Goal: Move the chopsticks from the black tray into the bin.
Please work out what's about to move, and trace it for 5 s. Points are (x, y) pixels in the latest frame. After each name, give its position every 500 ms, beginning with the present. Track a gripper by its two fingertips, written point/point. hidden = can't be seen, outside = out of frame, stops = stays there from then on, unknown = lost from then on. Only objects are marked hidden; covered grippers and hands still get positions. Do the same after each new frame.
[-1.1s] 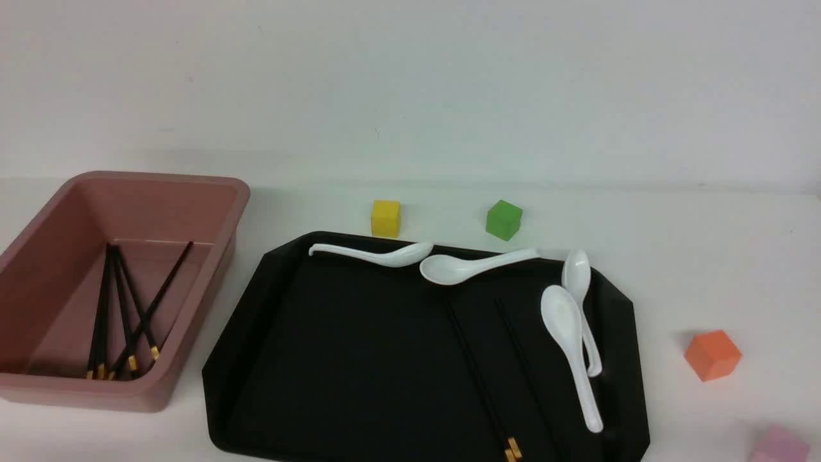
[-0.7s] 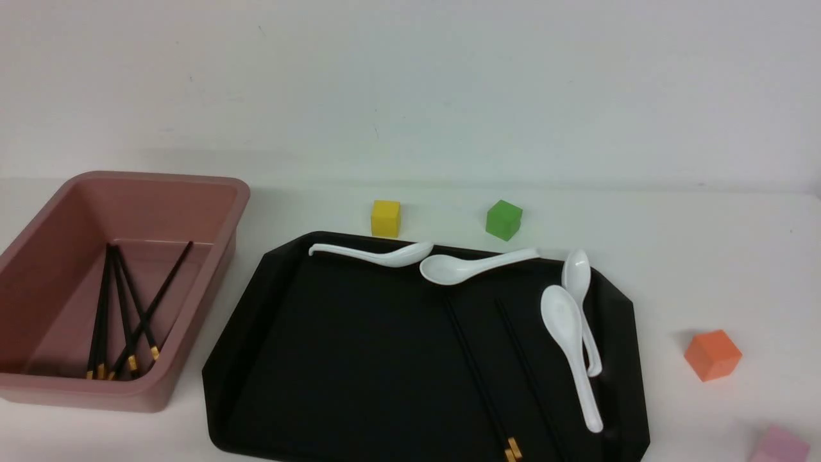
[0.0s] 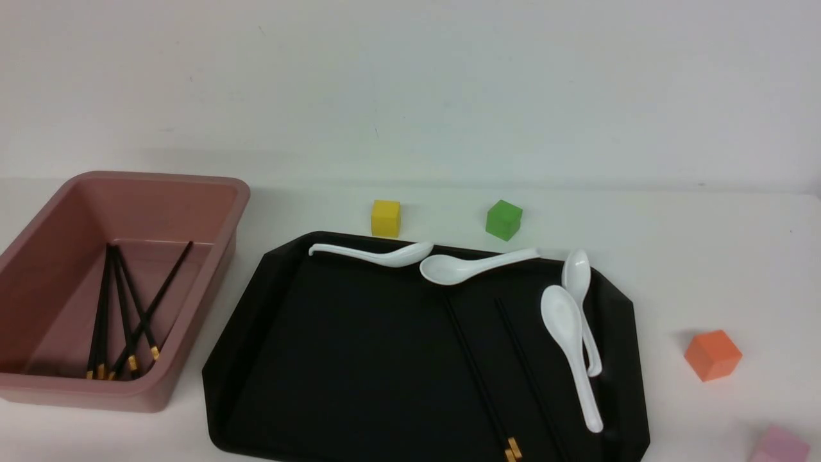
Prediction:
pair of black chopsticks with gold bands: (480, 377) (480, 377) (480, 377) (480, 377) (480, 377) (480, 377) (481, 380) (479, 379) (294, 281) (138, 266) (127, 308)
robot's right gripper: outside outside outside (726, 428)/(727, 428) (495, 422)/(510, 417) (492, 400)/(527, 384) (481, 407)/(513, 393) (496, 414)/(509, 409) (309, 287)/(323, 285) (88, 247)/(106, 243) (141, 239)/(164, 231)

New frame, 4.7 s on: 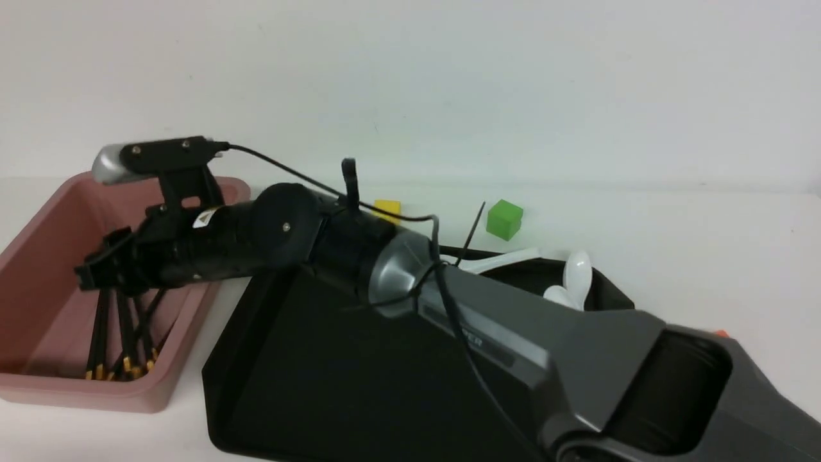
robot's right gripper: (93, 267)/(126, 258) (288, 111)/(289, 110) outside outside outside outside outside outside stops

